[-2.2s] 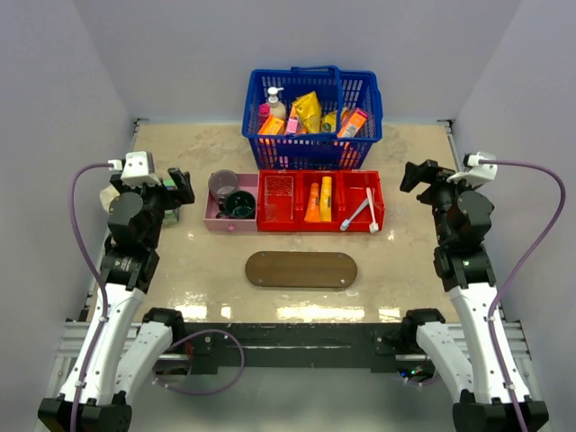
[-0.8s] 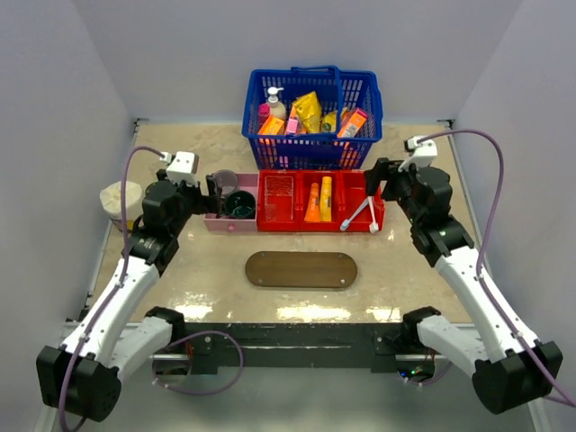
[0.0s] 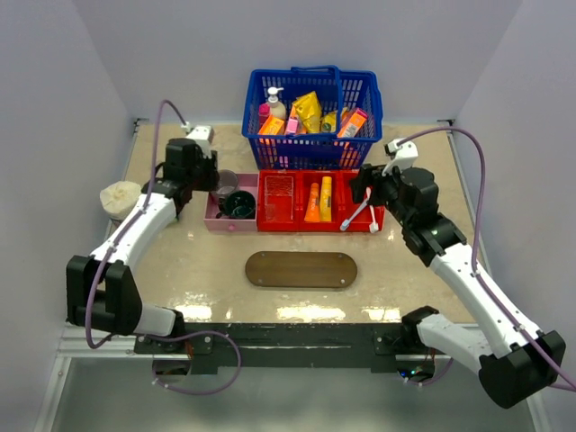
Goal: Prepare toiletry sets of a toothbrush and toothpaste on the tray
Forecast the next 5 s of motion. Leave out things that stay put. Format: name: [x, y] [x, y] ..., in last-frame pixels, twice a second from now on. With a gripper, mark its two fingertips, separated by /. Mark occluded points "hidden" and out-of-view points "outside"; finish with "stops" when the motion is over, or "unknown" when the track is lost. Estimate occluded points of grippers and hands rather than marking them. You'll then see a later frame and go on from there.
robot's left gripper: [208, 176]/[219, 177] [226, 205]/[232, 207] [223, 206]/[230, 207] [226, 206]/[229, 207] [226, 205]/[230, 206] [229, 203]/[229, 203] [222, 202]/[222, 202] [219, 198]/[219, 198] [217, 196]/[217, 196] [218, 197]/[218, 197] [216, 193]/[222, 193]
robot's right gripper: [350, 180]/[376, 176] [345, 183]/[370, 179] [343, 183]/[368, 179] [341, 184]/[366, 179] [335, 187]/[360, 181] [312, 199]/[336, 191] [280, 198]/[303, 187] [244, 198]/[266, 186] [237, 197]/[254, 188] [240, 193]/[246, 190] [242, 192]/[245, 191]

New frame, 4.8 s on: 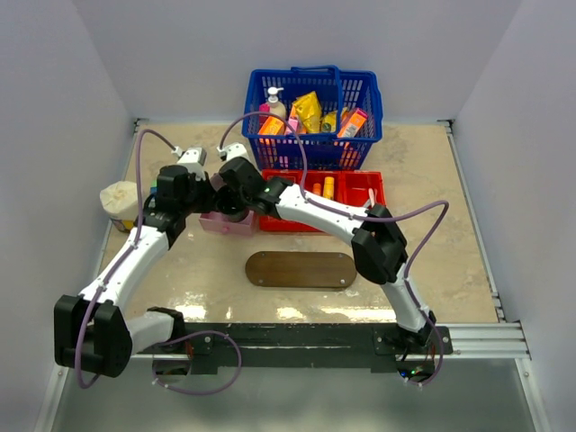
dark green mug: [232, 203] [238, 200] [250, 195] [268, 228] [272, 245] [265, 265] [262, 265] stops
robot's left gripper: [219, 195]/[219, 195] [201, 175]/[225, 179] [214, 187]/[237, 197] [222, 195]/[242, 204] [209, 196]/[233, 202] [203, 196]/[228, 202] [202, 197]/[227, 203] [202, 198]/[227, 203] [201, 198]/[227, 203] [200, 198]/[226, 203] [194, 194]/[221, 199]
robot's right gripper: [242, 192]/[246, 191] [246, 190]/[249, 188] [255, 183]/[257, 181] [270, 216]/[272, 213] [272, 231]/[273, 228] [261, 248]/[262, 245] [259, 250]/[260, 247] [259, 251]/[259, 247] [258, 251]/[261, 238] [257, 243]/[263, 227] [268, 234]/[281, 224]

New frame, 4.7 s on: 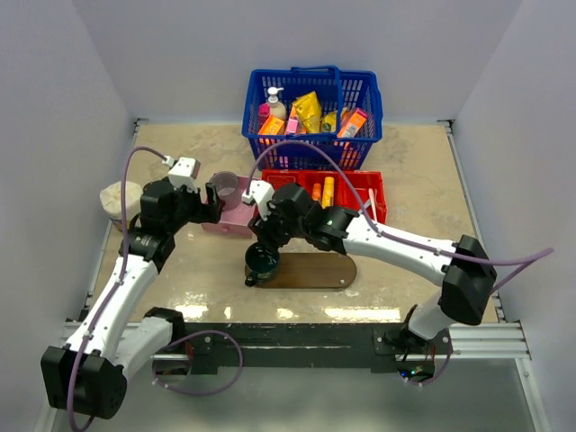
dark green mug: [261, 263] [261, 262] [261, 262] [261, 262] [262, 264] [262, 267] [259, 271] [255, 273] [257, 268] [261, 263] [263, 264]
robot's right gripper: [260, 238]/[269, 224] [274, 241]/[288, 234] [273, 260]/[286, 254] [273, 256]/[281, 253] [277, 256]/[279, 255] [277, 256]/[278, 255] [272, 260]/[273, 259] [264, 260]/[266, 259] [269, 256]/[270, 256] [272, 250]/[273, 249] [274, 251]/[275, 251]

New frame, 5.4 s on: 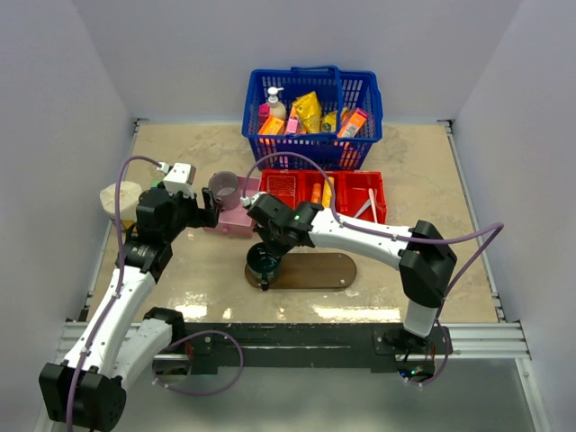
robot's left gripper: [194, 199]/[221, 204] [194, 199]/[221, 204] [194, 199]/[221, 204] [194, 199]/[221, 204] [194, 199]/[221, 204] [189, 197]/[218, 201] [176, 195]/[207, 197] [184, 168]/[214, 170] [175, 173]/[206, 175] stops
robot's right gripper: [275, 250]/[276, 249] [275, 251]/[276, 250] [274, 252]/[275, 252] [269, 254]/[278, 249] [266, 254]/[279, 246] [264, 248]/[281, 236] [284, 213]/[301, 206] [284, 188]/[296, 184] [263, 191]/[273, 186] [265, 196]/[274, 192] [266, 196]/[273, 193]

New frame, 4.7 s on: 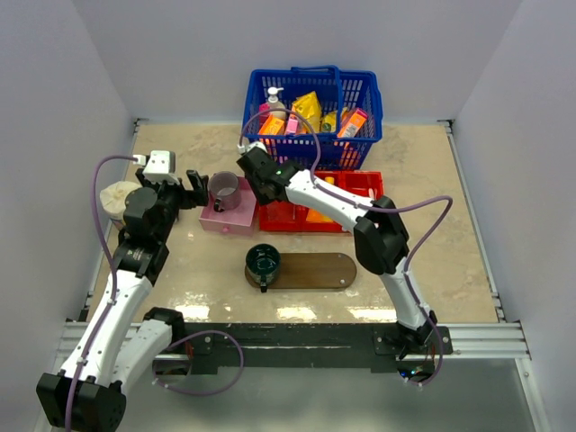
clear toothbrush holder: [281, 198] [281, 198] [282, 198] [283, 197] [283, 196] [283, 187] [287, 185] [297, 186] [311, 207] [312, 234] [312, 250]
robot's right gripper: [266, 197]/[273, 193] [266, 197]/[272, 195] [269, 196]/[271, 196] [269, 196]/[270, 195] [270, 193]/[271, 193] [272, 182]/[273, 182] [276, 181]/[277, 181] [295, 184]/[296, 184] [313, 204]/[314, 204] [313, 234]/[314, 234] [314, 246]/[314, 246]

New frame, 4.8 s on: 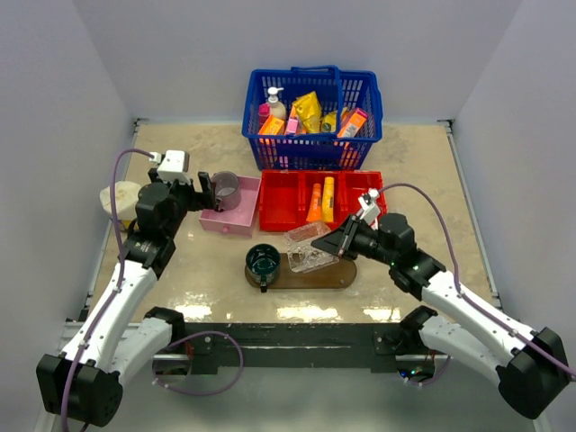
clear toothbrush holder: [311, 247] [312, 255] [312, 258] [312, 260] [313, 262] [313, 262] [313, 262] [312, 262] [308, 263] [304, 264] [302, 264]
robot's right gripper: [312, 243]/[313, 243] [314, 251]/[315, 251] [312, 256]/[313, 256] [313, 256]/[317, 259] [314, 253]/[327, 258] [324, 247]/[340, 249] [328, 264]/[342, 263] [326, 264]/[332, 263] [323, 267]/[326, 266] [319, 267]/[322, 267] [317, 267]/[320, 267]

